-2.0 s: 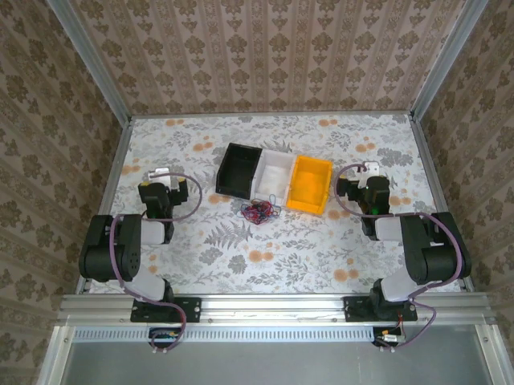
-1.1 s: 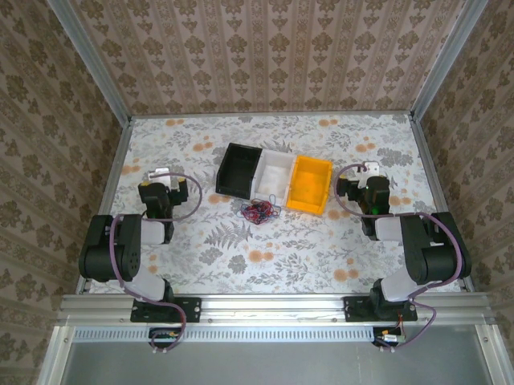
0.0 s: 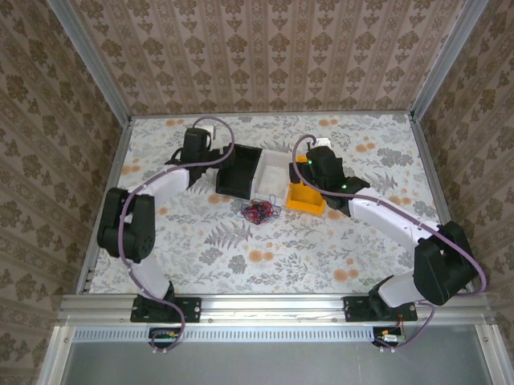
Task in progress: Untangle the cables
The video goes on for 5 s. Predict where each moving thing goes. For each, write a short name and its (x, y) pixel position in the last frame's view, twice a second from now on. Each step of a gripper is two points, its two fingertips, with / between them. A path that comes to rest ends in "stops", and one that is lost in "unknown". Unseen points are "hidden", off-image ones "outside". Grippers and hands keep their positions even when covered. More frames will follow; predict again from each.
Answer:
white bin: (273, 177) (273, 176) (273, 161) (276, 161) (276, 168) stops
yellow bin: (309, 184) (309, 183) (309, 155) (313, 159) (313, 169) stops
blue cable: (263, 209) (263, 209) (263, 209) (263, 209) (263, 209) (263, 208) (264, 207) (266, 204) (277, 192) (289, 180) (312, 170)
robot's left gripper: (202, 151)/(228, 151) (214, 167)/(231, 165) (223, 170)/(226, 170) (225, 164)/(227, 164) (216, 165)/(228, 165) (244, 188)/(254, 192) (254, 198)/(264, 203) (255, 202)/(263, 208) (251, 206)/(263, 213) (249, 208)/(261, 215) (245, 209)/(258, 216)
robot's right gripper: (298, 164)/(328, 162) (303, 180)/(332, 181) (294, 191)/(322, 188) (275, 200)/(299, 192) (273, 200)/(286, 195) (273, 199)/(281, 197) (272, 199)/(272, 199) (285, 183)/(285, 183) (314, 151)/(314, 151) (347, 140)/(347, 140) (386, 131)/(387, 131)

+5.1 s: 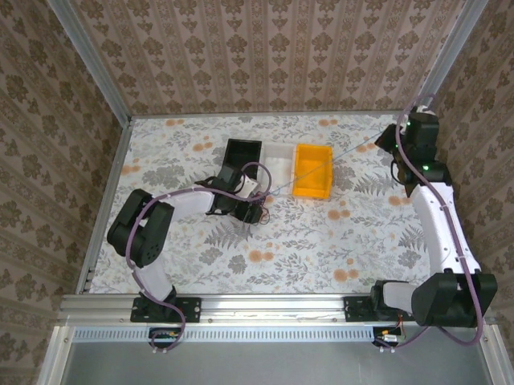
blue cable: (315, 168) (330, 166) (341, 170) (345, 179) (390, 188) (435, 193) (404, 164) (350, 123) (343, 109) (322, 138) (316, 158)
blue cable: (251, 213) (246, 212) (237, 212) (224, 209) (213, 210) (206, 211) (233, 219) (243, 221) stops
red cable: (255, 210) (250, 209) (240, 207) (227, 205) (215, 207) (208, 209) (237, 216) (247, 218) stops
black cable: (255, 212) (251, 211) (242, 210) (228, 208) (216, 209) (209, 210) (237, 218) (247, 221) stops
robot's left gripper: (245, 210)/(258, 216) (243, 210)/(253, 215) (229, 209)/(243, 214) (211, 209)/(228, 211) (199, 209)/(210, 206) (212, 209)/(213, 209) (240, 220)/(241, 220) (250, 223)/(251, 223) stops
robot's right gripper: (391, 131)/(391, 131) (431, 131)/(431, 131) (459, 140)/(459, 140) (480, 146)/(480, 146) (488, 146)/(488, 146) (470, 135)/(470, 135) (401, 84)/(401, 84) (369, 41)/(369, 41) (368, 12)/(368, 12) (341, 67)/(341, 67) (330, 104)/(330, 104)

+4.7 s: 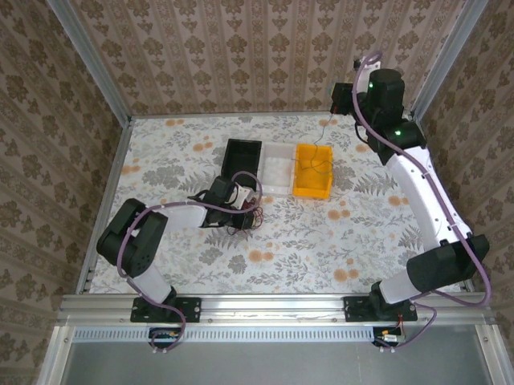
blue cable: (317, 152) (316, 161) (314, 170) stops
blue cable: (244, 221) (245, 220) (246, 220) (246, 220) (246, 220) (246, 220) (246, 220) (246, 219) (254, 221) stops
robot's left gripper: (251, 220)/(252, 221) (252, 219)/(253, 220) (252, 219)/(253, 220) (252, 219)/(253, 220) (252, 219)/(253, 220) (252, 219)/(253, 220) (252, 219)/(253, 219) (253, 219)/(254, 219) (242, 215)/(253, 222) (218, 206)/(232, 207) (227, 214)/(240, 216)
robot's right gripper: (337, 86)/(337, 86) (321, 124)/(321, 124) (331, 151)/(331, 151) (343, 145)/(343, 145) (315, 136)/(315, 136) (315, 153)/(315, 153) (314, 148)/(325, 151) (308, 156)/(319, 158) (268, 189)/(276, 187) (253, 199)/(260, 197) (252, 204)/(256, 202)

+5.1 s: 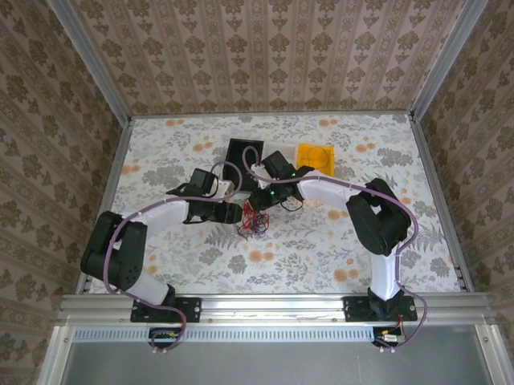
blue cable: (256, 223) (269, 221) (283, 218) (294, 216) (301, 214) (309, 213) (312, 214) (312, 218) (307, 215) (304, 211) (306, 206)
red cable: (252, 218) (259, 217) (266, 216) (269, 215) (272, 214) (279, 212) (278, 212) (273, 214) (267, 215) (248, 217) (234, 216)
black cable: (257, 220) (267, 219) (277, 219) (284, 218) (290, 216) (302, 214) (306, 215) (307, 218) (298, 218) (271, 213) (257, 209)
robot's left gripper: (227, 214)/(240, 216) (244, 210)/(257, 214) (256, 213)/(259, 214) (258, 212)/(258, 212) (241, 211)/(241, 211) (239, 214)/(249, 217) (271, 199)/(284, 210) (288, 203)/(299, 213) (300, 212)/(301, 212) (248, 216)/(248, 216) (230, 209)/(230, 209)
robot's right gripper: (252, 204)/(256, 202) (279, 209)/(279, 209) (301, 211)/(301, 211) (331, 210)/(331, 210) (358, 210)/(358, 210) (353, 214)/(353, 214) (332, 211)/(332, 211) (330, 210)/(330, 210) (332, 207)/(332, 207) (365, 201)/(365, 201) (405, 207)/(405, 207)

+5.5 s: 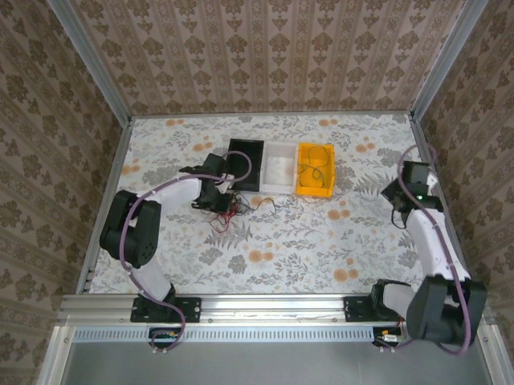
blue cable: (309, 200) (323, 181) (353, 138) (325, 114) (324, 144) (321, 154) (313, 165) stops
red cable: (224, 214) (238, 215) (240, 213) (245, 213) (245, 213) (245, 213) (247, 214) (247, 214) (247, 214) (248, 215) (249, 218)
black cable: (249, 205) (261, 205) (255, 205) (256, 206) (256, 206) (256, 206) (258, 207) (259, 207) (259, 207) (259, 208) (261, 212)
robot's left gripper: (224, 209)/(224, 210) (236, 211)/(236, 211) (238, 211)/(238, 211) (243, 212)/(243, 212) (244, 212)/(244, 212) (244, 212)/(244, 212) (246, 212)/(246, 212) (246, 212)/(246, 212) (246, 212)/(246, 212) (246, 212)/(246, 212) (251, 215)/(251, 215)
robot's right gripper: (398, 194)/(398, 194) (394, 112)/(394, 112) (415, 64)/(415, 64) (380, 70)/(380, 70) (362, 96)/(362, 96) (346, 118)/(346, 118) (330, 152)/(330, 152) (315, 168)/(315, 168) (315, 150)/(326, 154) (300, 155)/(311, 157) (274, 206)/(283, 204)

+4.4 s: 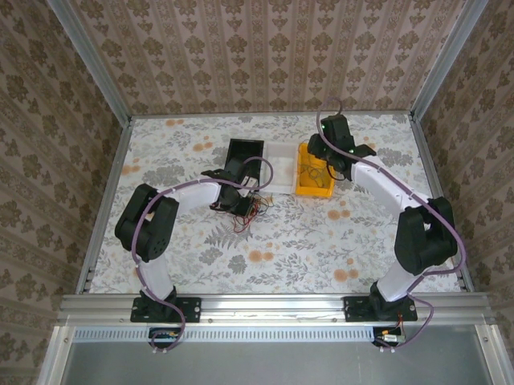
red cable: (247, 214) (249, 218) (247, 223) (246, 225) (241, 222) (234, 219) (220, 215) (207, 212) (195, 208) (183, 208) (166, 210)
black cable: (259, 207) (261, 211) (262, 216) (262, 218) (273, 217) (289, 214) (300, 213) (300, 208) (295, 197) (298, 200) (294, 203)
robot's left gripper: (246, 212)/(246, 212) (250, 214)/(250, 214) (248, 222)/(249, 222) (248, 222)/(248, 222) (245, 220)/(245, 220) (238, 217)/(238, 217) (222, 210)/(222, 210) (200, 208)/(200, 208) (191, 208)/(191, 208) (172, 210)/(172, 210) (155, 216)/(155, 216)
robot's right gripper: (314, 143)/(325, 147) (270, 200)/(280, 198) (277, 205)/(285, 203) (279, 209)/(282, 208) (321, 207)/(321, 207) (378, 198)/(378, 198) (422, 201)/(422, 201) (434, 204)/(434, 204) (439, 170)/(439, 170) (468, 183)/(468, 183) (472, 181)/(472, 181)

